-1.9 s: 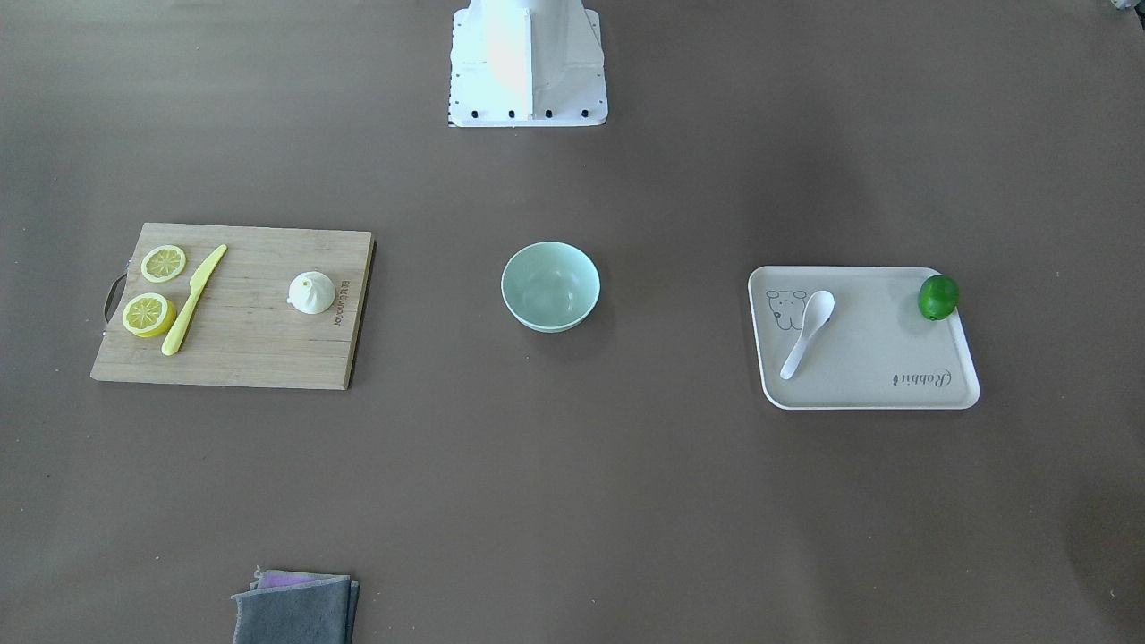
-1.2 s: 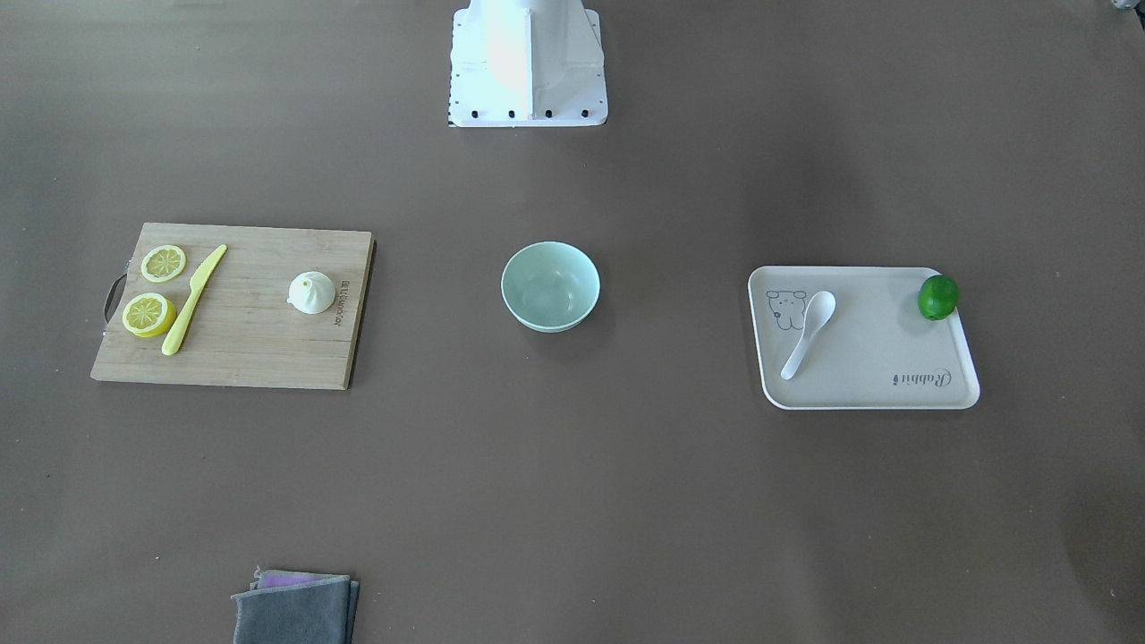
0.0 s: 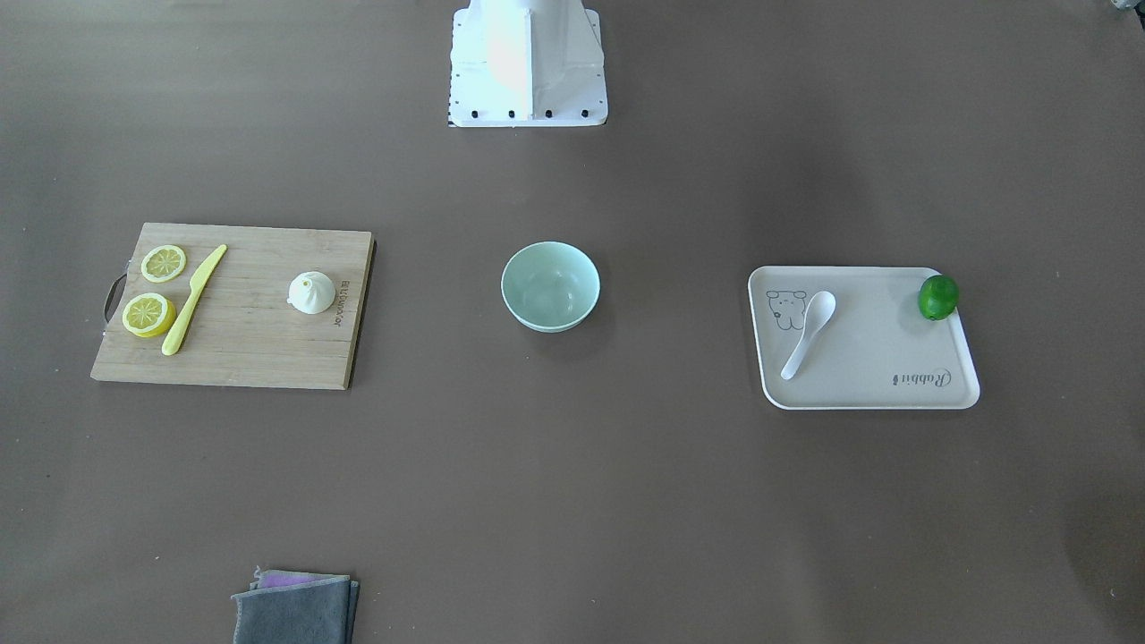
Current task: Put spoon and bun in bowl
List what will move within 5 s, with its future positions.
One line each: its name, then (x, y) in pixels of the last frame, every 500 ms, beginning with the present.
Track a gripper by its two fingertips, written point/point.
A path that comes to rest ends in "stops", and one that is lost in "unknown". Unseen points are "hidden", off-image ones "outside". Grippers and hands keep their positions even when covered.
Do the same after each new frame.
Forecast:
white spoon: (810, 329) (810, 329) (810, 329) (810, 329) (810, 329) (809, 328) (804, 325) (800, 321) (775, 313) (684, 293) (635, 291)
robot's left gripper: outside outside (1081, 286)/(1009, 259) (916, 315)/(856, 278) (845, 337)/(789, 302) (822, 356)/(768, 325) (808, 355)/(770, 333) (797, 348)/(787, 343) (783, 330)/(773, 326) (688, 313)/(678, 310) (619, 306)/(608, 303)
robot's right gripper: outside outside outside outside outside outside (10, 289)/outside (32, 294)/outside (98, 306)/(29, 324) (215, 318)/(147, 329) (299, 309)/(235, 317)

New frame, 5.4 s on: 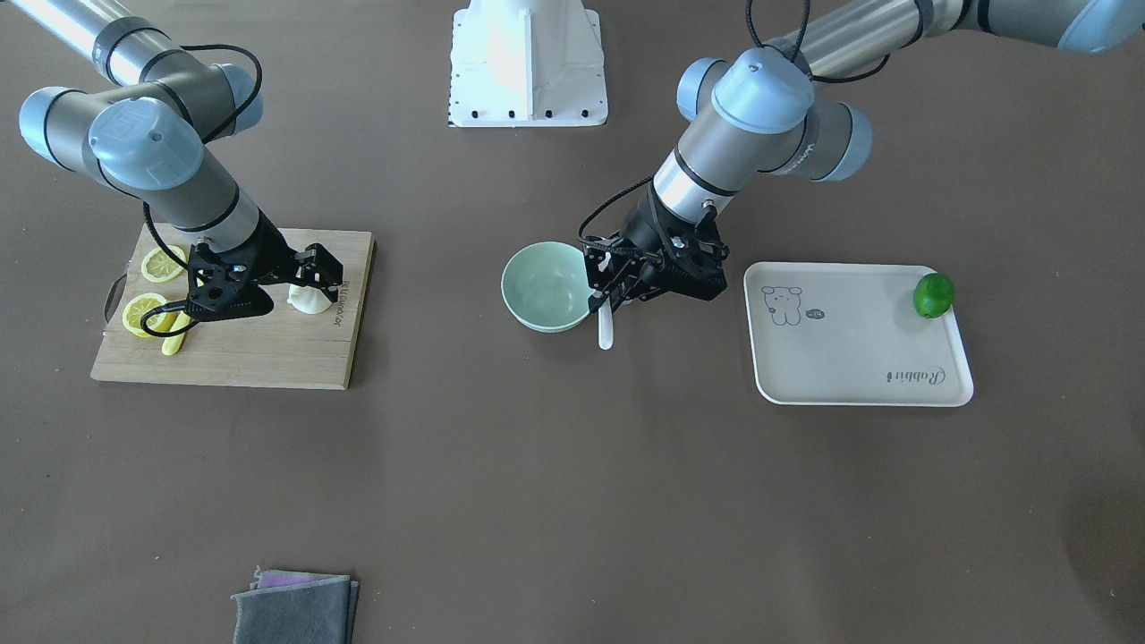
white spoon: (601, 292) (588, 296) (571, 298) (557, 301) (553, 304) (550, 306) stops
white bun: (311, 292) (312, 289) (319, 274) (335, 262) (385, 258) (435, 254) (482, 257) (526, 266) (561, 282) stops
robot's left gripper: (602, 313)/(591, 310) (588, 313)/(577, 310) (578, 310)/(567, 308) (556, 316)/(544, 312) (588, 331)/(534, 318) (715, 339)/(647, 320) (907, 340)/(826, 315) (989, 337)/(903, 314) (998, 345)/(912, 322) (1001, 346)/(915, 323) (1020, 336)/(936, 317)
robot's right gripper: (333, 298)/(271, 306) (333, 291)/(284, 297) (321, 286)/(301, 289) (330, 258)/(314, 259) (354, 246)/(344, 247) (421, 236)/(412, 238) (495, 265)/(486, 266) (534, 269)/(525, 271) (565, 259)/(540, 261) (555, 253)/(487, 259) (390, 254)/(319, 266)

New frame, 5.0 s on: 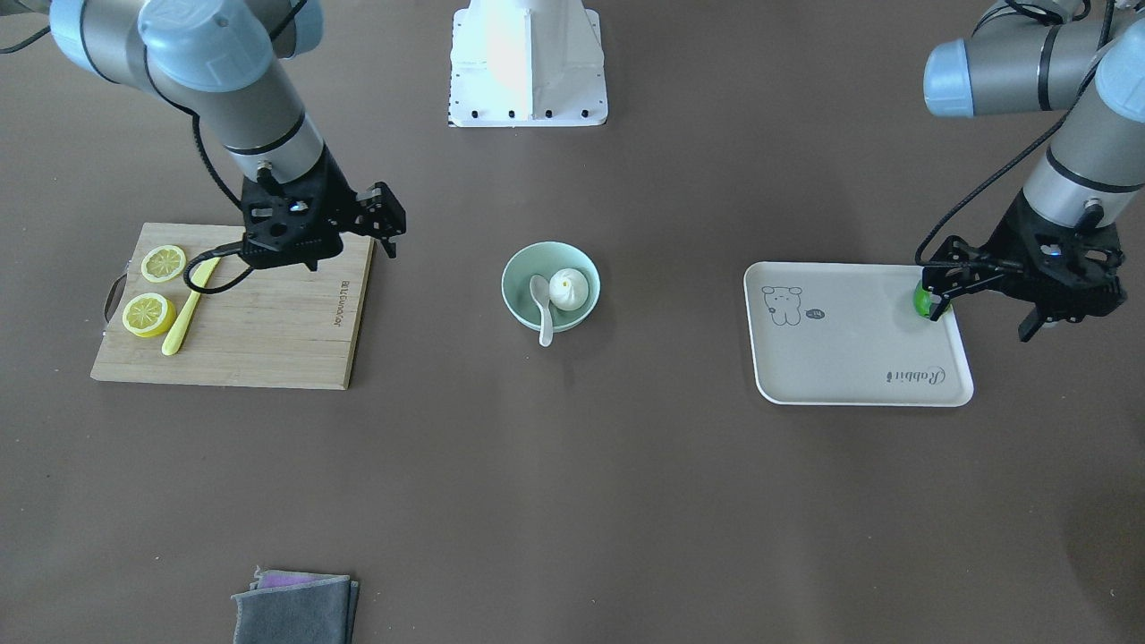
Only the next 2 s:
robot's left gripper: (1019, 337)/(935, 317) (1109, 310)/(1024, 299) outside outside outside
robot's right gripper: (394, 254)/(323, 266) (195, 292)/(117, 292) outside outside outside

